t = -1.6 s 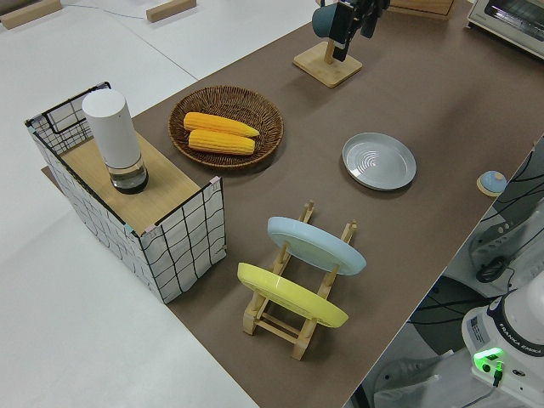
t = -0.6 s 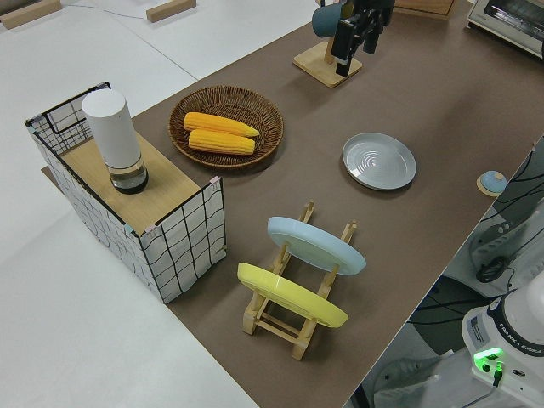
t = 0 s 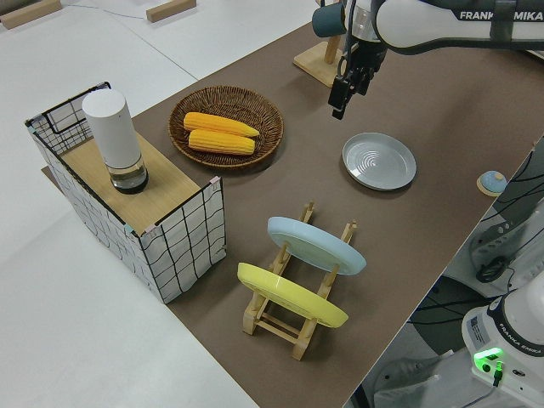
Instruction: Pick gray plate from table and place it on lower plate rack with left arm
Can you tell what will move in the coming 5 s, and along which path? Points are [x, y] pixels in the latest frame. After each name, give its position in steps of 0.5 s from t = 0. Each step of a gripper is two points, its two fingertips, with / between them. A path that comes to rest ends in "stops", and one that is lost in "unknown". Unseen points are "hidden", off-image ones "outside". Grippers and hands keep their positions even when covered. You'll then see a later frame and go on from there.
gray plate: [379, 161] [379, 161] [379, 161] [379, 161] [379, 161] [379, 160] [379, 158] [380, 156] [384, 139] [389, 114] [393, 90]
black robot gripper: [337, 117]/[361, 94] [340, 140]/[363, 117] [344, 164]/[365, 140] [347, 185]/[367, 163] [354, 185]/[363, 175] [357, 183]/[361, 177] [359, 179]/[361, 176] [361, 175]/[363, 172] [365, 156]/[367, 152] [370, 127]/[373, 123] [376, 99]/[378, 94]

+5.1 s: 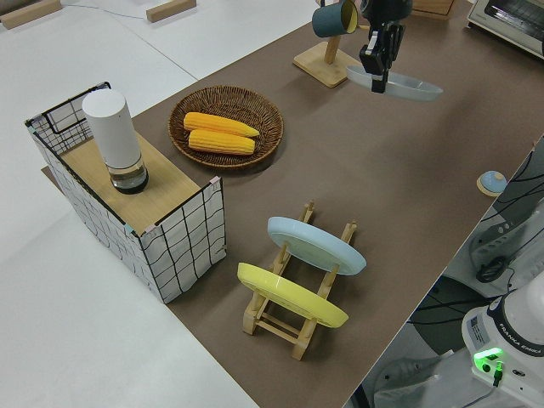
gray plate: [394, 83] [382, 113] [370, 142] [362, 159] [354, 173] [345, 188] [338, 199] [337, 203] [335, 207] stops
black robot gripper: [377, 92]/[380, 87] [369, 109]/[371, 103] [360, 125]/[362, 120] [352, 139]/[354, 134] [345, 153]/[346, 149] [340, 171]/[341, 167] [337, 184]/[338, 180] [337, 188]/[338, 185] [337, 192]/[338, 190] [336, 186]/[338, 192] [333, 163]/[342, 171]

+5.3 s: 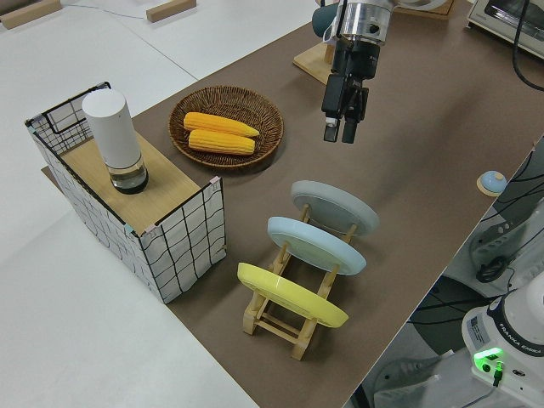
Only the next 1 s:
black robot gripper: [330, 141]/[348, 143] [336, 106]/[358, 99] [342, 72]/[368, 56]

